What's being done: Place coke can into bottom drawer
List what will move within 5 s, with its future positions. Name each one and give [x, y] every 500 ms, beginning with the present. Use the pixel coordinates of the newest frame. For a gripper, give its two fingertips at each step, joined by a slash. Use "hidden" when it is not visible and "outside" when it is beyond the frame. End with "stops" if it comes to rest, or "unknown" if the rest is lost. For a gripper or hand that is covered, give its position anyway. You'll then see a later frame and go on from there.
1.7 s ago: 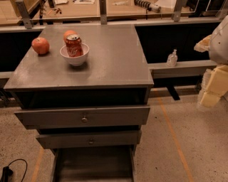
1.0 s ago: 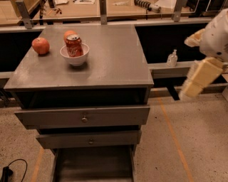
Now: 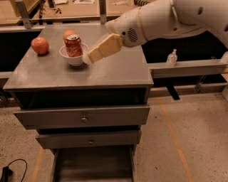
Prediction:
red coke can: [74, 47] [74, 47] [74, 47] [74, 47] [74, 47] [74, 47] [75, 47] [76, 46] [74, 40] [72, 31] [71, 22]
robot gripper with yellow fingers: [85, 60]/[106, 25] [80, 54]/[104, 21] [74, 53]/[100, 21] [64, 53]/[92, 25] [62, 56]/[87, 30] [64, 58]/[86, 32] [65, 52]/[82, 33] [67, 48]/[78, 34] [65, 40]/[77, 26] [62, 29]/[75, 14] [58, 17]/[71, 5]

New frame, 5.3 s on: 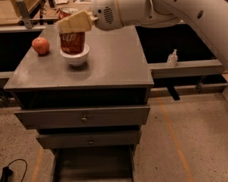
red coke can: [72, 31] [72, 61] [69, 81] [62, 97] [56, 113] [54, 130] [53, 140] [55, 146] [58, 156] [64, 161] [70, 165]
robot gripper with yellow fingers: [57, 27]/[73, 13] [58, 58]/[76, 41] [54, 81]/[73, 61] [47, 99]/[66, 78] [41, 117]/[60, 95] [39, 136]/[56, 113] [38, 146]/[53, 123] [42, 153]/[55, 131] [49, 166]/[58, 145] [55, 170]/[64, 150] [62, 173]/[69, 155]

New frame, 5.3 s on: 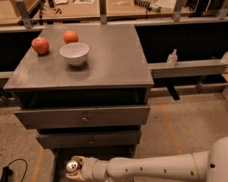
red coke can: [74, 167] [76, 167] [79, 168] [83, 168] [86, 168] [88, 168] stops
robot gripper with yellow fingers: [66, 176]/[73, 158] [68, 176]/[74, 158] [72, 176]/[78, 159] [77, 176]/[82, 160] [79, 175]/[85, 158] [81, 175]/[89, 157] [85, 174]/[93, 157] [90, 172]/[97, 158] [94, 171]/[102, 159] [99, 166]/[100, 164] [103, 165]/[104, 164]

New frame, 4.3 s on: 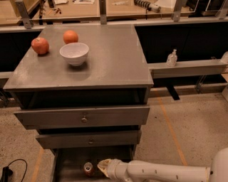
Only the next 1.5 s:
robot gripper with yellow fingers: [98, 166]/[99, 164] [102, 165]/[103, 164] [113, 171]/[114, 168] [120, 174]/[122, 171]

